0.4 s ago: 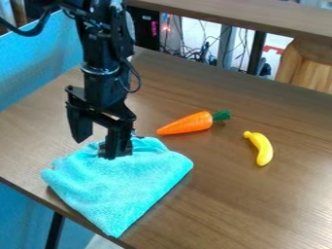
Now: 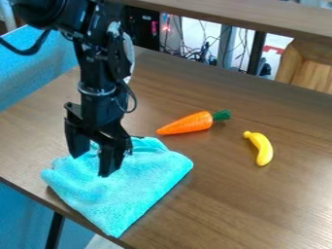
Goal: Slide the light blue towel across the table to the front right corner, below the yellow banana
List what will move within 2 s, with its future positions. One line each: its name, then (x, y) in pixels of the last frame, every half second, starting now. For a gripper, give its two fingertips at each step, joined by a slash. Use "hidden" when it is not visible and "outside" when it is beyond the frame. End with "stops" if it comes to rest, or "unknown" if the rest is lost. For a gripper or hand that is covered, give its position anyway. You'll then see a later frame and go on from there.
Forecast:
light blue towel: (117, 182) (119, 183) (131, 187) (199, 205) (271, 228)
black robot gripper: (75, 158)/(104, 176) (76, 170)/(106, 188) (102, 181)/(132, 199) (168, 201)/(200, 219) (238, 229)/(276, 247)

